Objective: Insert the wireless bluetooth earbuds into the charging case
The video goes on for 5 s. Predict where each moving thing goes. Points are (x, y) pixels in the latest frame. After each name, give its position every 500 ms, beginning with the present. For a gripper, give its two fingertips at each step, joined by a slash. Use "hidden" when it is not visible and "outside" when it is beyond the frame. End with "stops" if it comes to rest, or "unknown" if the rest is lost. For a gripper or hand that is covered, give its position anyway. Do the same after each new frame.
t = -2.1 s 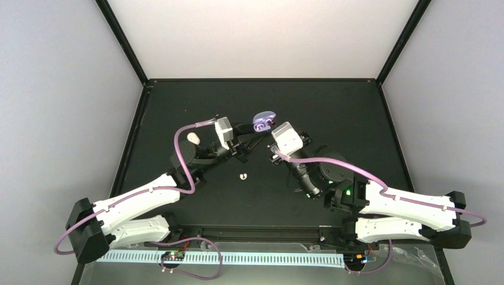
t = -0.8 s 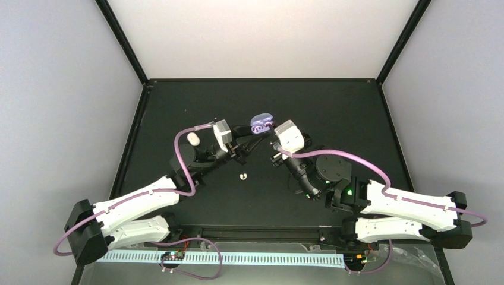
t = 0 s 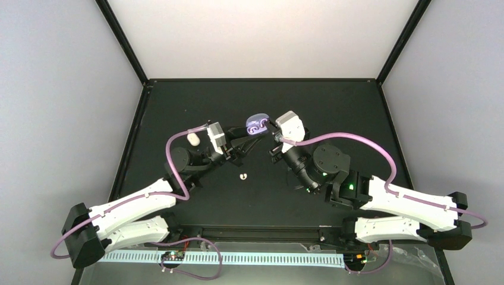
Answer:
purple charging case: (257, 124) (257, 124) (257, 129) (258, 150) (261, 162) (262, 169) (268, 146) (273, 123) (274, 119) (270, 126) (269, 128)
purple earbud: (264, 124) (264, 124) (264, 130) (265, 153) (267, 166) hidden hidden hidden hidden hidden hidden
left gripper: (257, 128)/(262, 136) (256, 128)/(262, 136) (256, 133)/(261, 141) (257, 152)/(261, 161) (260, 162)/(261, 173) (261, 165)/(262, 177) (268, 143)/(269, 153) (275, 120)/(276, 128) (275, 116)/(276, 123) (272, 123)/(273, 129) (270, 124)/(272, 131)
right gripper: (265, 124)/(269, 120) (263, 125)/(268, 120) (268, 123)/(279, 115) (285, 118)/(308, 102) (271, 143)/(285, 124) (266, 158)/(276, 137) (277, 161)/(287, 147) (288, 164)/(298, 158) (294, 164)/(304, 162) (297, 163)/(305, 161) (300, 160)/(310, 159)

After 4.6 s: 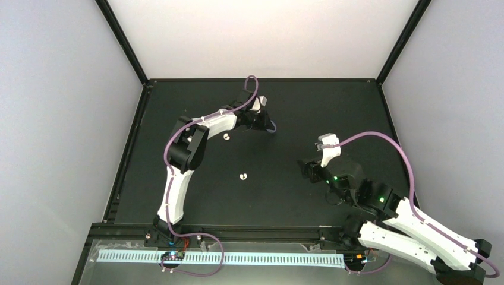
white charging case: (193, 139) (193, 139) hidden hidden (193, 139) (193, 139) (193, 140) (198, 144) (230, 157) (258, 161) (263, 168)
left gripper: (272, 124)/(272, 130) (270, 124)/(272, 131) (266, 119)/(270, 132) (225, 122)/(232, 137) (194, 122)/(202, 136) (193, 122)/(202, 132) (191, 133)/(200, 135) (193, 144)/(202, 140) (224, 157)/(234, 154) (253, 161)/(264, 158) (257, 167)/(270, 164)
right gripper: (298, 161)/(307, 160) (301, 160)/(310, 158) (301, 159)/(312, 157) (294, 158)/(304, 156) (287, 159)/(298, 156) (287, 159)/(298, 156) (288, 159)/(299, 156) (289, 159)/(299, 156) (289, 161)/(299, 158) (293, 164)/(303, 161) (295, 165)/(305, 163)

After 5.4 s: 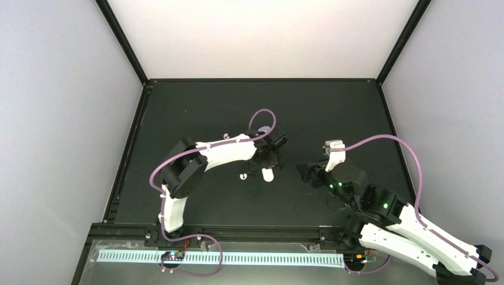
left gripper: (261, 172)/(275, 170) (226, 137)/(241, 139) (216, 129)/(219, 142) (213, 137)/(212, 152) (213, 136)/(212, 151) (213, 136)/(212, 151) (228, 144)/(226, 155) (250, 157)/(253, 168) (256, 160)/(257, 171) (261, 162)/(261, 175) (263, 163)/(263, 176)
right gripper: (297, 167)/(306, 164) (276, 177)/(281, 167) (263, 180)/(270, 170) (262, 178)/(274, 172) (262, 178)/(274, 173) (265, 181)/(276, 175) (266, 178)/(274, 172) (265, 177)/(270, 171) (259, 180)/(265, 173) stops

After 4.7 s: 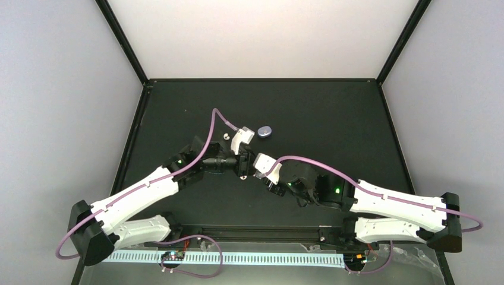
white charging case: (261, 175) (261, 173) (259, 168) (250, 160) (249, 171) (248, 177) (246, 176) (245, 175) (244, 173) (246, 170) (247, 169)
left gripper: (263, 163)/(263, 176) (263, 164)/(263, 175) (260, 163)/(260, 172) (247, 158)/(246, 167) (248, 168)/(246, 178) (247, 174)/(245, 184) (246, 172)/(243, 183) (244, 171)/(241, 182) (243, 169)/(241, 181) (244, 167)/(243, 179) (245, 166)/(244, 177)
right gripper: (258, 178)/(264, 171) (258, 178)/(264, 169) (260, 178)/(268, 160) (266, 172)/(283, 144) (261, 181)/(270, 155) (257, 187)/(260, 163) (254, 185)/(258, 166) (250, 183)/(255, 168) (248, 181)/(253, 169) (249, 179)/(255, 167) (250, 177)/(256, 163)

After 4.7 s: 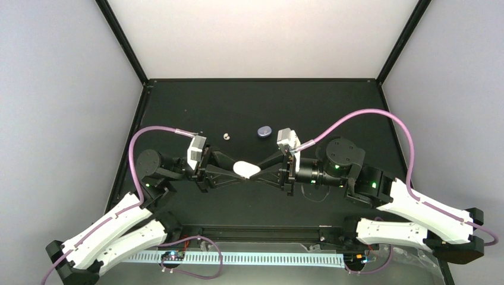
white charging case: (247, 169) (247, 168) (247, 168) (247, 167) (247, 168) (245, 168) (236, 165) (228, 166) (223, 170) stops
left gripper: (245, 166)/(243, 178) (245, 165)/(244, 177) (246, 164)/(244, 176) (246, 164)/(245, 175) (246, 165)/(244, 177) (243, 166)/(243, 178) (233, 165)/(234, 175) (226, 167)/(227, 176) (221, 172)/(223, 180) stops
right gripper: (250, 178)/(256, 166) (250, 177)/(256, 161) (251, 175)/(257, 156) (251, 173)/(258, 151) (249, 169)/(259, 147) (250, 165)/(263, 143) (261, 155)/(276, 137) (258, 162)/(269, 148) (245, 181)/(247, 172) stops

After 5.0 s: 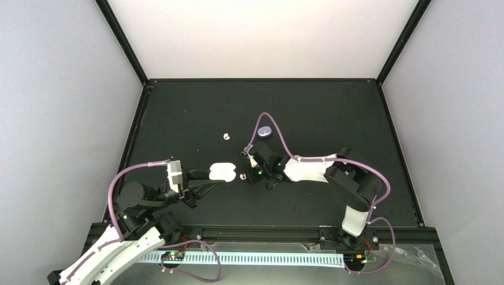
white charging case: (222, 172) (223, 172) (223, 172) (223, 172) (223, 172) (222, 172) (221, 171) (221, 171) (227, 170) (235, 169) (248, 167)
white earbud: (243, 176) (242, 176) (241, 175) (240, 175) hidden hidden hidden hidden hidden hidden (287, 162)
left gripper: (220, 173)/(222, 182) (221, 173)/(223, 182) (221, 173)/(223, 182) (221, 173)/(223, 182) (221, 173)/(223, 182) (221, 173)/(222, 182) (220, 173)/(221, 181) (220, 172)/(221, 181) (225, 171)/(227, 180) (233, 170)/(234, 179) (246, 167)/(246, 176)
right gripper: (247, 182)/(246, 172) (243, 180)/(240, 172) (241, 179)/(239, 171) (240, 177)/(238, 171) (239, 175)/(238, 171) (240, 175)/(238, 171) (240, 175)/(239, 171) (241, 175)/(240, 171) (254, 170)/(253, 166) (270, 163)/(271, 159) (288, 165)/(290, 161)

